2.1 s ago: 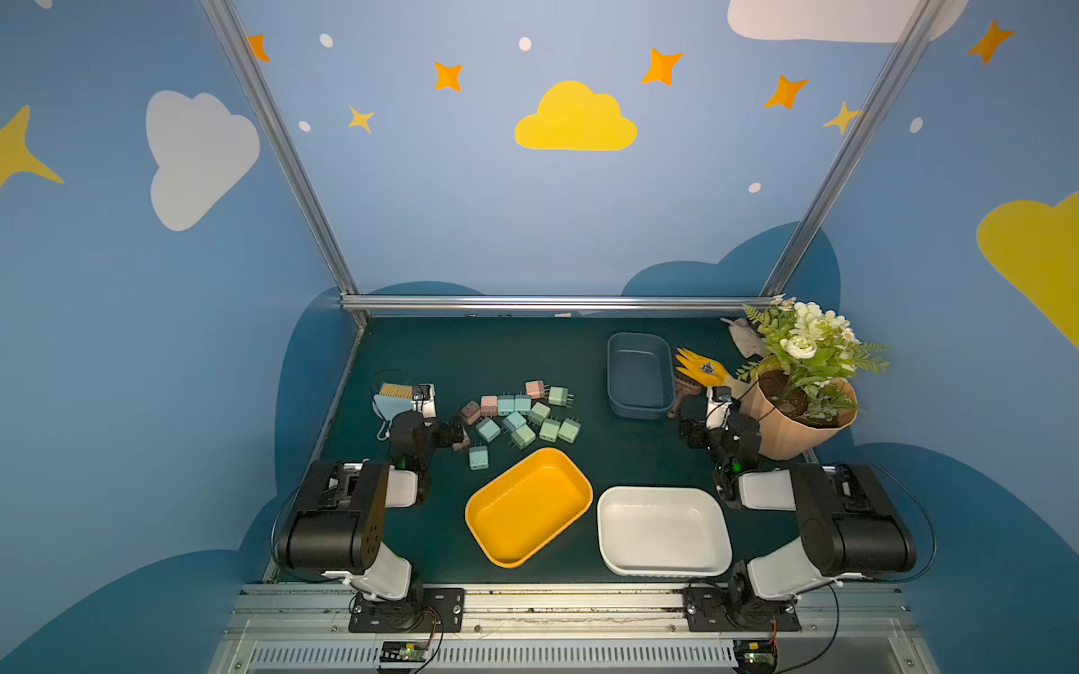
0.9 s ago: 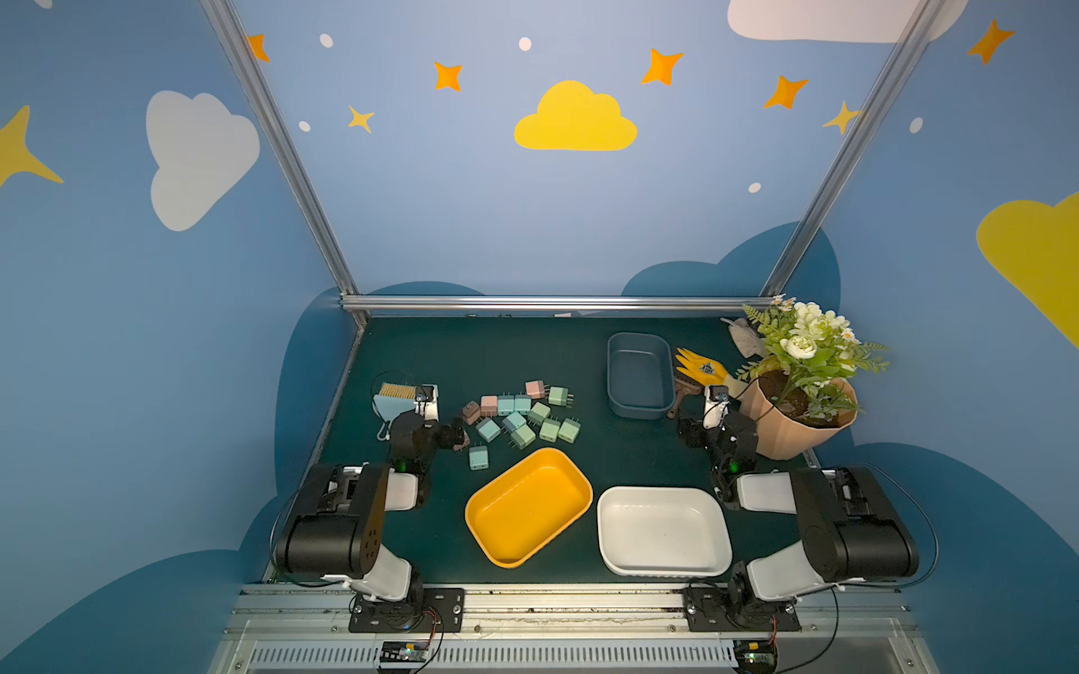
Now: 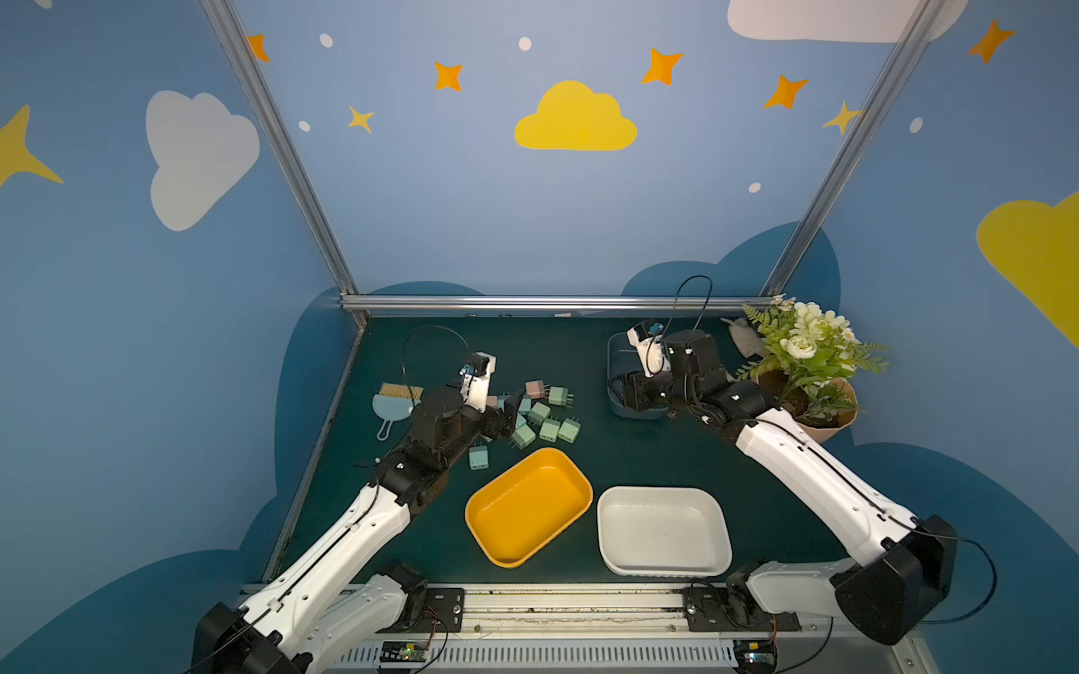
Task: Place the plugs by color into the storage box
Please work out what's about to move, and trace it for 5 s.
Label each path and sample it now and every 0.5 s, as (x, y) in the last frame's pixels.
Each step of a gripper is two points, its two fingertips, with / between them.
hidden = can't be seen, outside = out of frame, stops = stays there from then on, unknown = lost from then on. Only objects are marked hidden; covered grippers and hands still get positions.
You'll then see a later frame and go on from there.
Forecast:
green plug: (570, 430) (570, 430) (570, 430) (570, 430) (570, 430) hidden hidden hidden hidden hidden (651, 509)
robot's left gripper: (483, 378)/(520, 392) (485, 422)/(520, 448) (487, 418)/(520, 440) (492, 416)/(519, 428) (501, 421)/(527, 435) (499, 406)/(525, 423) (511, 407)/(536, 431) (532, 424)/(552, 458) (558, 444)/(569, 485) (558, 451)/(567, 494) (554, 454)/(563, 498)
robot's right gripper: (609, 383)/(631, 375) (583, 412)/(608, 399) (563, 425)/(581, 412) (563, 437)/(580, 421) (563, 436)/(576, 420) (563, 428)/(573, 414) (575, 424)/(589, 410) (614, 467)/(632, 456) (636, 494)/(656, 486) stops

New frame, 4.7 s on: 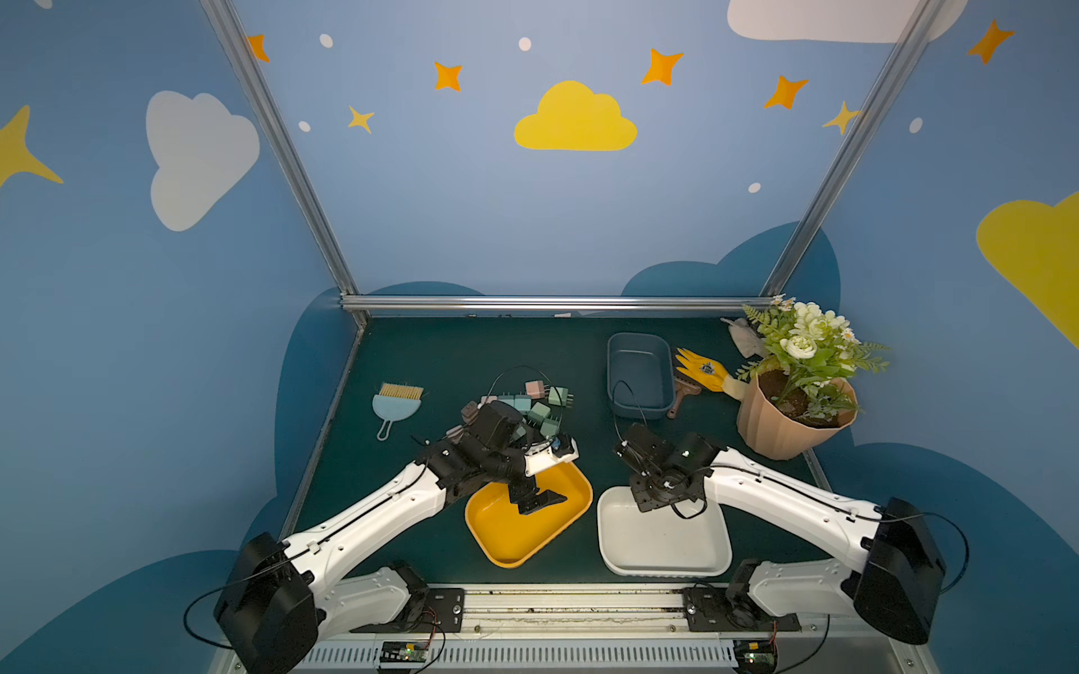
green plug: hidden (651, 509) (659, 535) (666, 558) stops
robot's left gripper: (556, 454)/(564, 497) (552, 453)/(561, 498) (548, 446)/(560, 489) (520, 413)/(539, 429) (507, 418)/(523, 425) (504, 422)/(524, 427) (503, 425)/(520, 431) (506, 426)/(520, 431) (509, 414)/(523, 420) (519, 397)/(533, 405) (529, 448)/(541, 462)
robot's right gripper: (642, 495)/(662, 488) (639, 496)/(664, 489) (633, 491)/(658, 483) (595, 450)/(617, 439) (574, 448)/(595, 436) (572, 456)/(592, 445) (573, 456)/(593, 445) (575, 452)/(596, 442) (570, 440)/(592, 431) (568, 428)/(591, 419) (578, 425)/(601, 417)

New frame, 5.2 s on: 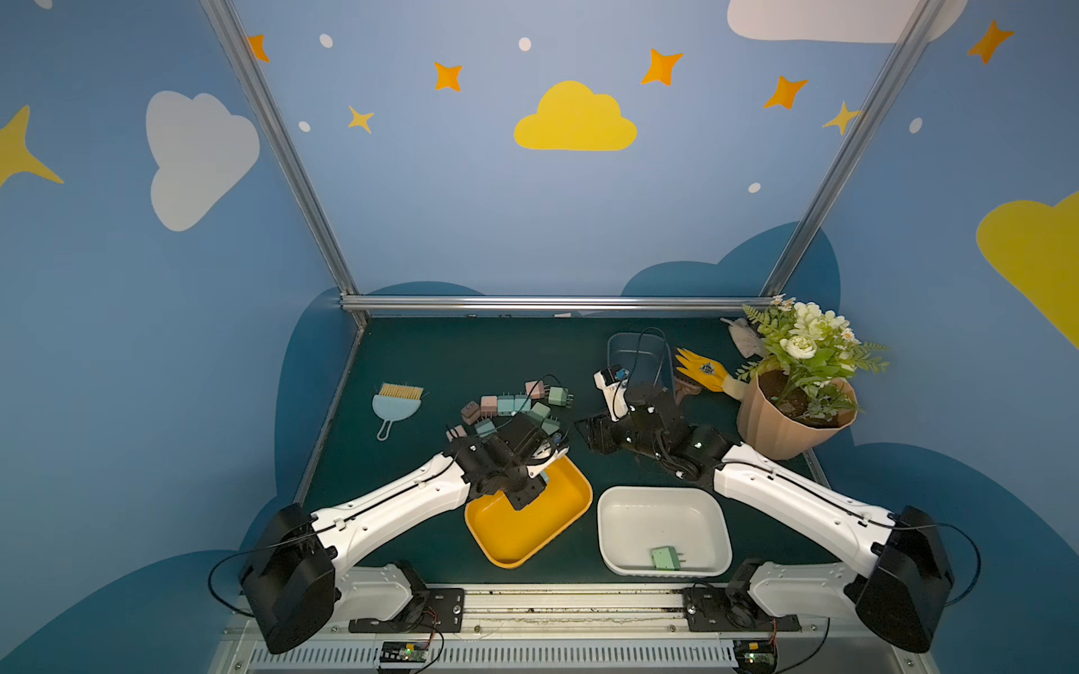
robot's left gripper: (528, 472)/(539, 488) (544, 471)/(554, 486) (547, 466)/(562, 489) (531, 441)/(548, 466) (530, 428)/(544, 455) (509, 408)/(532, 434) stops
robot's right gripper: (576, 422)/(599, 414) (578, 422)/(601, 414) (592, 415)/(616, 409) (592, 411)/(618, 405) (566, 396)/(590, 390) (553, 395)/(576, 392) (559, 397)/(581, 393) (553, 395)/(574, 389) (553, 401)/(571, 392) stops

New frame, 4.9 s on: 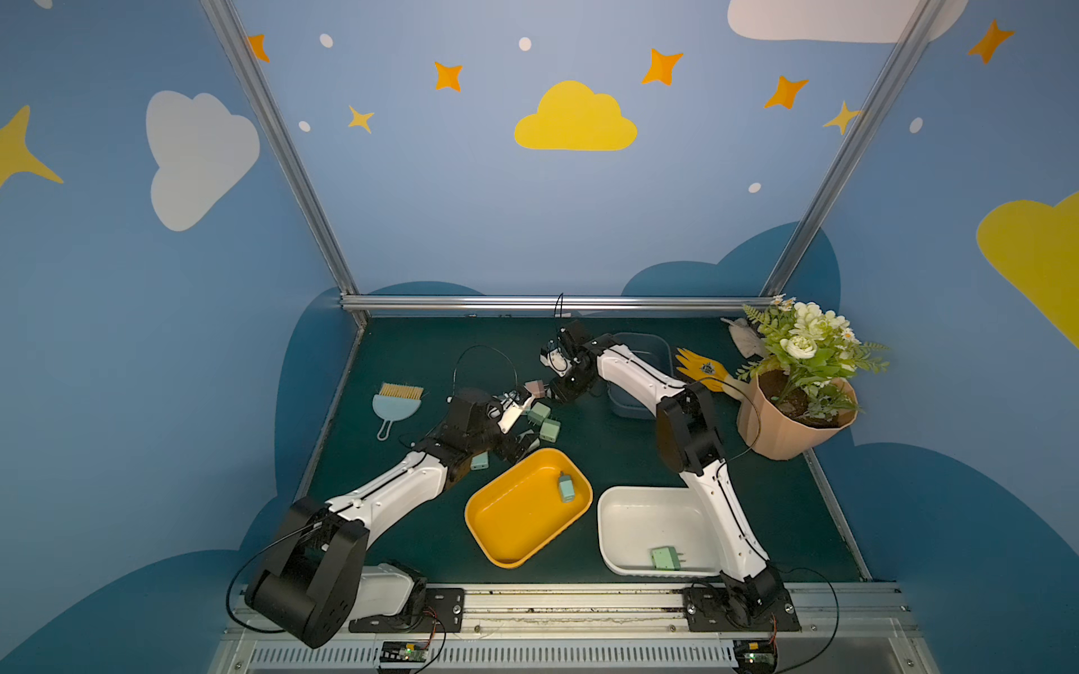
green plug: hidden hidden hidden (588, 441) (626, 491) (649, 526) stops
robot's left gripper: (510, 406)/(537, 434) (512, 408)/(538, 435) (515, 408)/(539, 436) (542, 413)/(562, 442) (579, 459)/(589, 496) (590, 478)/(593, 521) (593, 477)/(593, 521) (568, 423)/(581, 458) (537, 383)/(559, 402) (525, 380)/(548, 388) (522, 383)/(545, 392)
robot's right gripper: (554, 400)/(565, 392) (554, 399)/(564, 392) (558, 387)/(570, 381) (581, 443)/(594, 436) (626, 506)/(642, 499) (645, 527)/(662, 524) (636, 523)/(664, 519) (609, 462)/(636, 453) (588, 419)/(615, 409) (568, 409)/(593, 399) (581, 415)/(605, 406)

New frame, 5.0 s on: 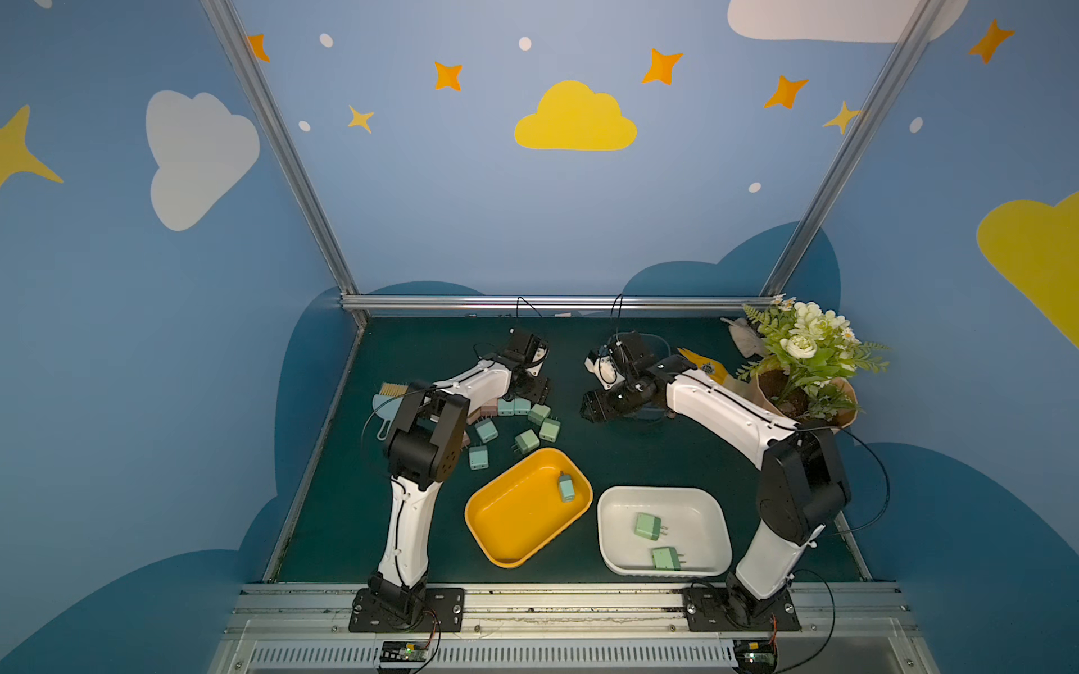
robot's left gripper: (522, 383)/(545, 392) (524, 383)/(544, 392) (525, 383)/(543, 392) (529, 374)/(547, 383) (579, 353)/(596, 366) (627, 357)/(643, 370) (635, 363)/(652, 375) (635, 356)/(654, 370) (622, 348)/(643, 363) (577, 360)/(601, 376) (515, 390)/(540, 404)
robot's right gripper: (582, 414)/(606, 406) (582, 418)/(603, 412) (583, 418)/(603, 413) (583, 411)/(603, 407) (618, 399)/(642, 395) (668, 420)/(695, 425) (667, 402)/(689, 411) (667, 405)/(689, 415) (650, 406)/(672, 413) (627, 403)/(650, 408) (581, 414)/(607, 414)

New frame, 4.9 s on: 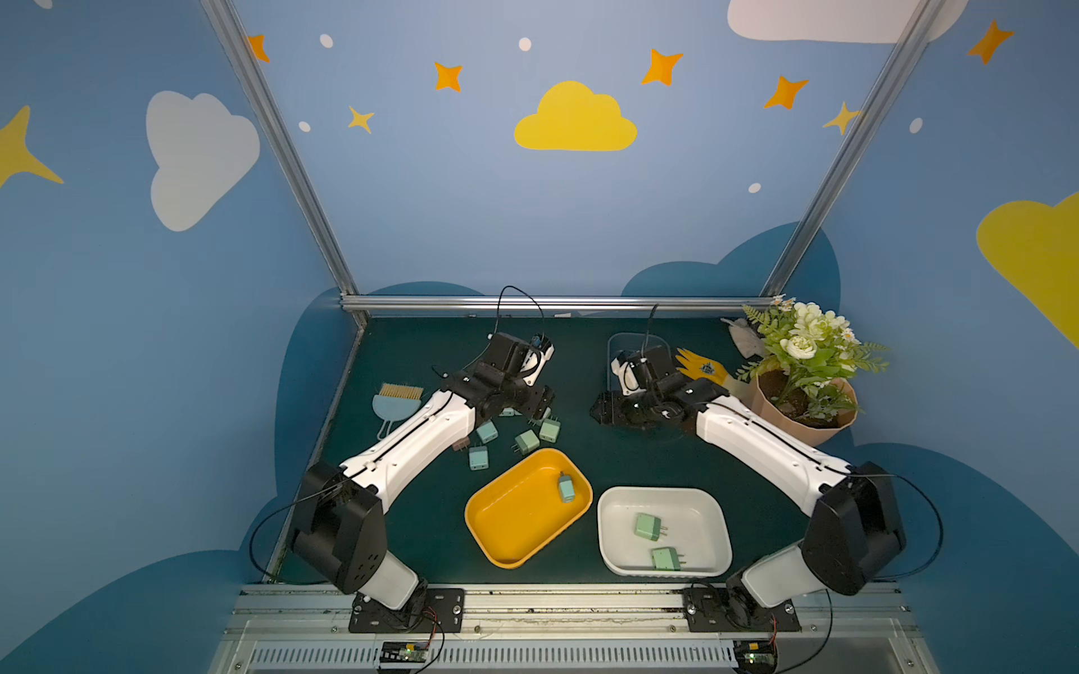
robot's left gripper: (524, 383)/(549, 397) (491, 407)/(517, 422) (507, 406)/(531, 428) (506, 405)/(530, 428) (506, 403)/(530, 427) (504, 402)/(528, 424) (507, 402)/(532, 424) (543, 417)/(562, 448) (570, 441)/(581, 475) (572, 466)/(576, 501) (564, 450)/(570, 484)
robot's right gripper: (590, 413)/(614, 414) (544, 418)/(571, 416) (538, 426)/(565, 425) (539, 429)/(563, 428) (546, 430)/(562, 430) (552, 426)/(567, 426) (563, 429)/(578, 428) (597, 461)/(613, 460) (609, 495)/(625, 490) (629, 520)/(646, 516) (609, 523)/(635, 514)

